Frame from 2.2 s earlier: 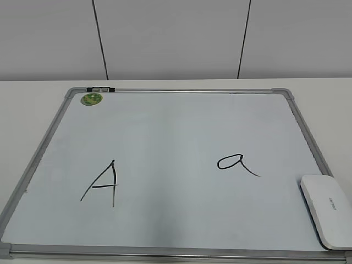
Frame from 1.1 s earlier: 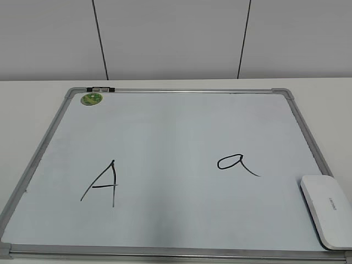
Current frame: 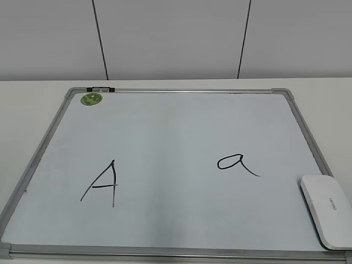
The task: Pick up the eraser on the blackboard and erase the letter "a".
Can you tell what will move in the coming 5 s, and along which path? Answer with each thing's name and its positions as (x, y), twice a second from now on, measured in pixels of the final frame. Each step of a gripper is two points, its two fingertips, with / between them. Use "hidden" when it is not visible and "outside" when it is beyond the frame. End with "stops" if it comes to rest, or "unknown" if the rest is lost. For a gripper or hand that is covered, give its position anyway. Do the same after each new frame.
robot's left gripper: outside outside outside outside/(11, 129) (4, 125)/(34, 126) (21, 133)/(45, 133) (34, 133)/(52, 133) (41, 135)/(56, 135) (38, 139)/(51, 138) (43, 142)/(52, 141) (44, 142)/(51, 141)

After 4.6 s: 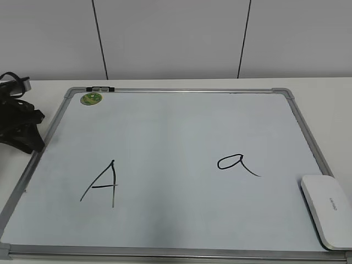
white board eraser: (329, 212) (329, 212) (329, 212) (329, 212) (329, 212) (329, 212) (329, 212) (329, 212) (329, 212) (326, 206) (316, 187)
robot's right gripper: outside outside outside outside outside outside (347, 205)/outside (322, 215)/outside (308, 211)/(346, 210) (311, 214)/(342, 214) (314, 212)/(346, 211)

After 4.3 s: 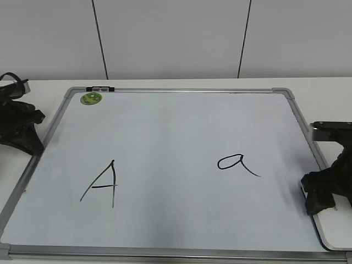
white board eraser: (329, 212) (319, 193) (309, 175) (292, 157) (269, 156) (248, 160) (225, 165) (223, 163) (241, 155) (271, 141) (300, 126)
robot's right gripper: (311, 214)/(344, 214) (313, 216)/(344, 216) (313, 195)/(345, 195) (270, 155)/(298, 152) (251, 157)/(275, 153) (237, 163)/(259, 156) (201, 171)/(221, 160) (199, 170)/(220, 159) (227, 159)/(249, 151) (251, 152)/(273, 144) (282, 120)/(309, 118)

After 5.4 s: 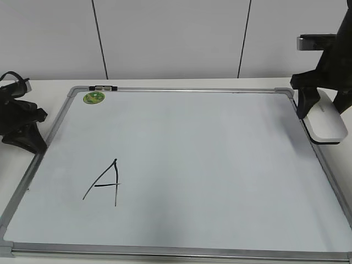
white board eraser: (322, 116) (308, 127) (306, 131) (304, 134) (303, 138) stops
robot's left gripper: (51, 143)/(53, 142) (51, 143)/(53, 142) (51, 142)/(53, 142) (51, 142)/(53, 142) (51, 143)/(53, 142) (49, 143)/(55, 142) (38, 114)/(59, 109) (6, 66)/(31, 63) outside outside outside
robot's right gripper: (301, 117)/(329, 116) (291, 129)/(318, 129) (289, 131)/(315, 131) (288, 137)/(313, 137) (286, 137)/(315, 137) (286, 114)/(316, 115) (292, 80)/(321, 80) (329, 32)/outside outside outside outside

